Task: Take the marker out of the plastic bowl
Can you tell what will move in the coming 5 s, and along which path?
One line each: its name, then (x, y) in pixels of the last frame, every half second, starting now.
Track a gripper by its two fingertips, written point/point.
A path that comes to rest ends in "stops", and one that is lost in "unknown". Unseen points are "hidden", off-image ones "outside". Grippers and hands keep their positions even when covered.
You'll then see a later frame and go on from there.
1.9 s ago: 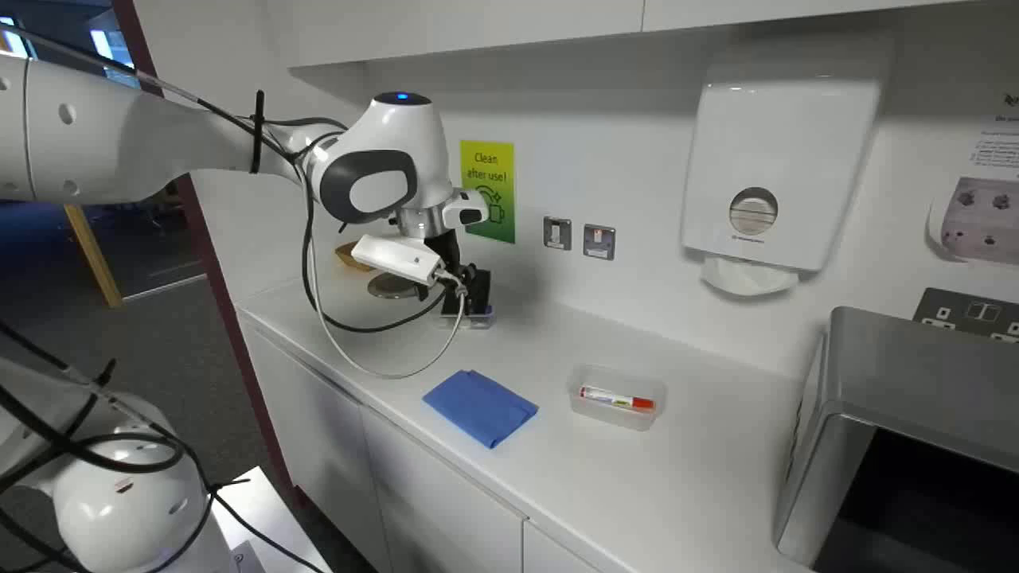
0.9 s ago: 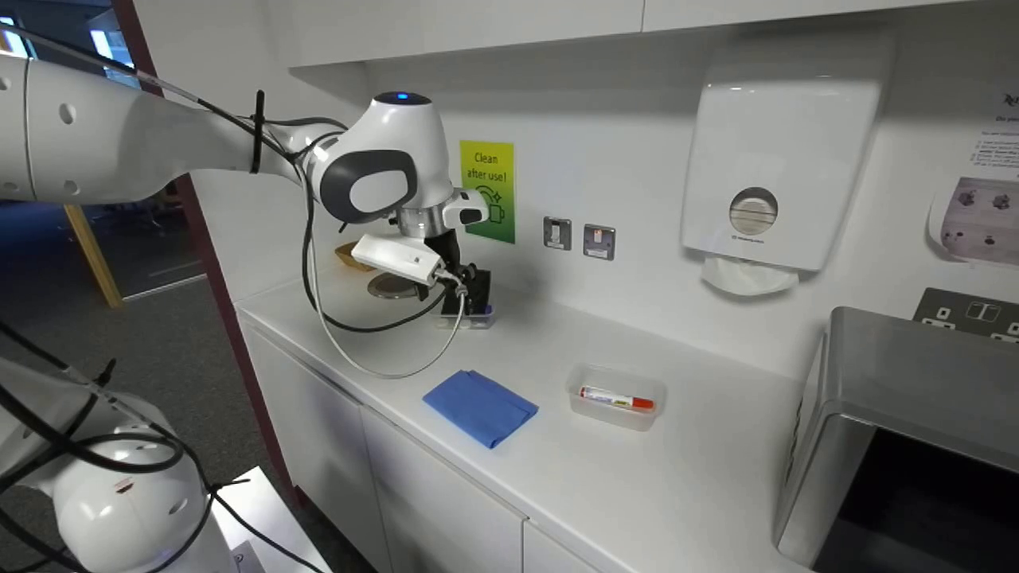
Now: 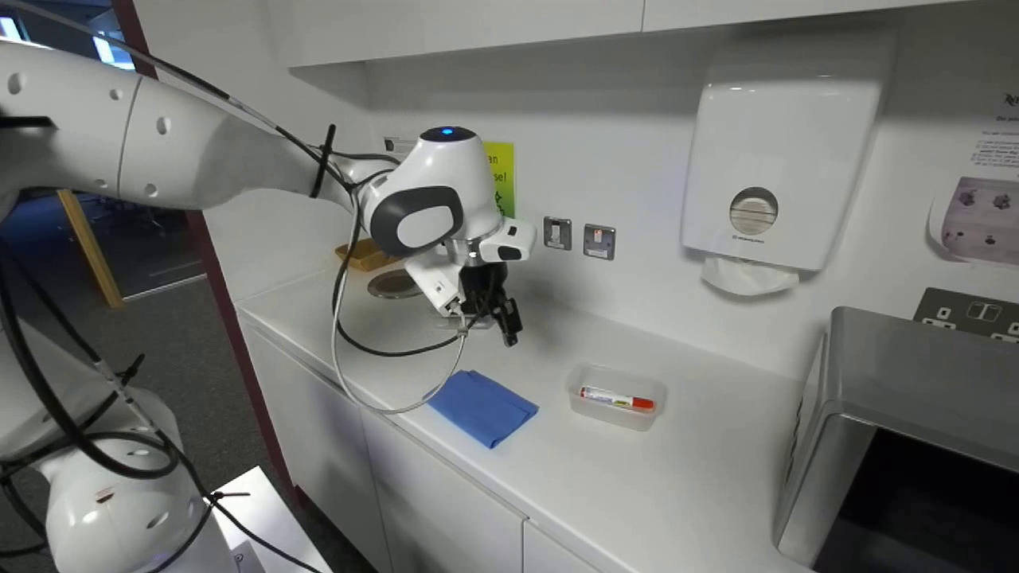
gripper: (513, 344)/(487, 318) (550, 374)/(536, 341) (551, 374)/(538, 341) (561, 392)/(567, 356) (592, 383)/(607, 350) (598, 386)/(615, 358) (599, 385)/(614, 359) (596, 384)/(610, 359) (594, 388)/(609, 363) (587, 398)/(601, 374) (590, 398)/(601, 378)

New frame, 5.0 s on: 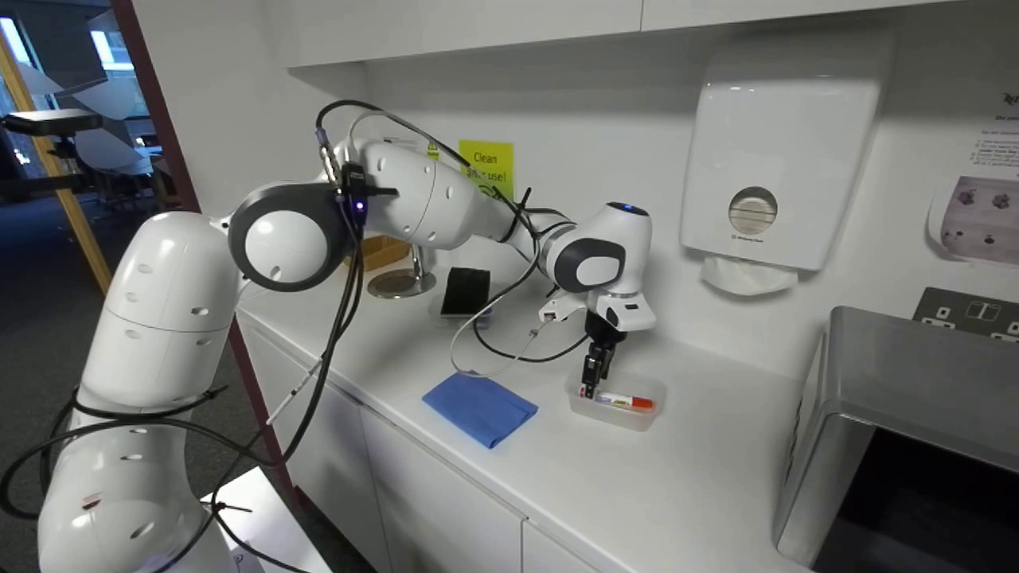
white marker with red cap: (616, 398) (616, 398) (617, 398) (617, 399) (618, 399) (618, 397) (618, 399) (618, 400) (619, 390) (619, 377) (612, 362)
gripper: (590, 398)/(601, 378) (593, 395)/(597, 389) (594, 402)/(601, 388) (601, 405)/(608, 391) (604, 405)/(609, 390) (602, 408)/(607, 393) (602, 407)/(605, 399) (603, 405)/(605, 399) (605, 396)/(607, 390) (606, 382)/(607, 376) (605, 371)/(606, 366)

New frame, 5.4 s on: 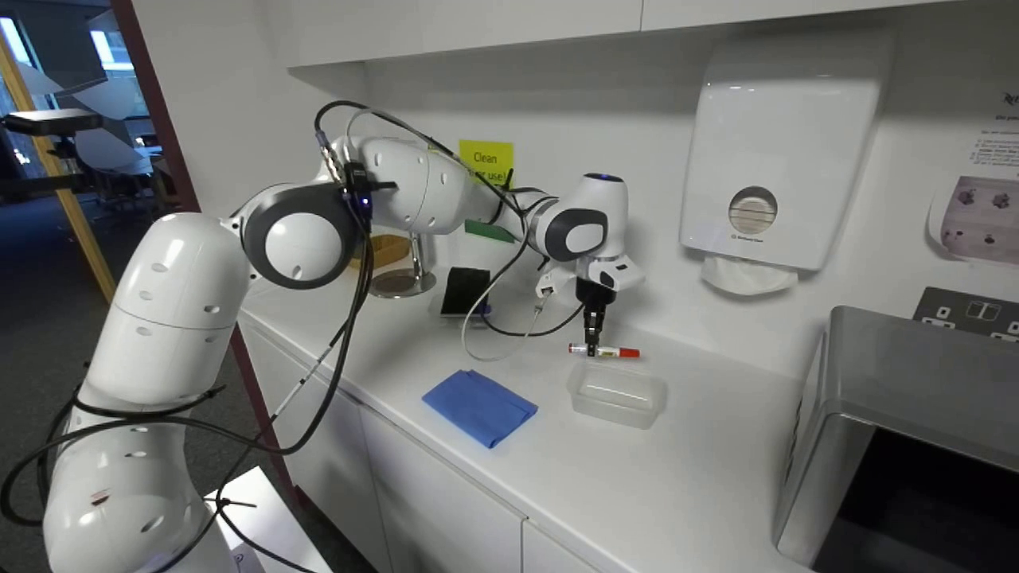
white marker with red cap: (603, 350) (565, 341) (533, 350) (516, 354) (511, 355) (517, 368) stops
gripper: (591, 357)/(592, 351) (554, 342)/(554, 337) (521, 356)/(521, 352) (500, 357)/(503, 353) (499, 356)/(505, 353) (505, 368)/(512, 366) (508, 376)/(515, 373) (512, 372)/(519, 369) stops

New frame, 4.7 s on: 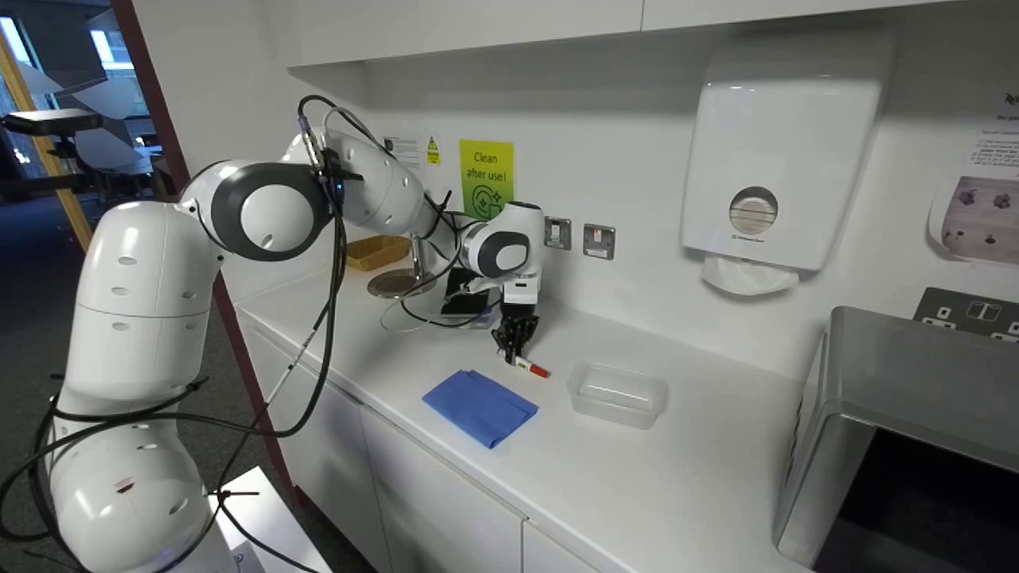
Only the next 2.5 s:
gripper: (511, 364)/(517, 361) (511, 369)/(516, 365) (510, 369)/(517, 365) (505, 370)/(526, 358) (517, 347)/(541, 329) (504, 345)/(526, 329)

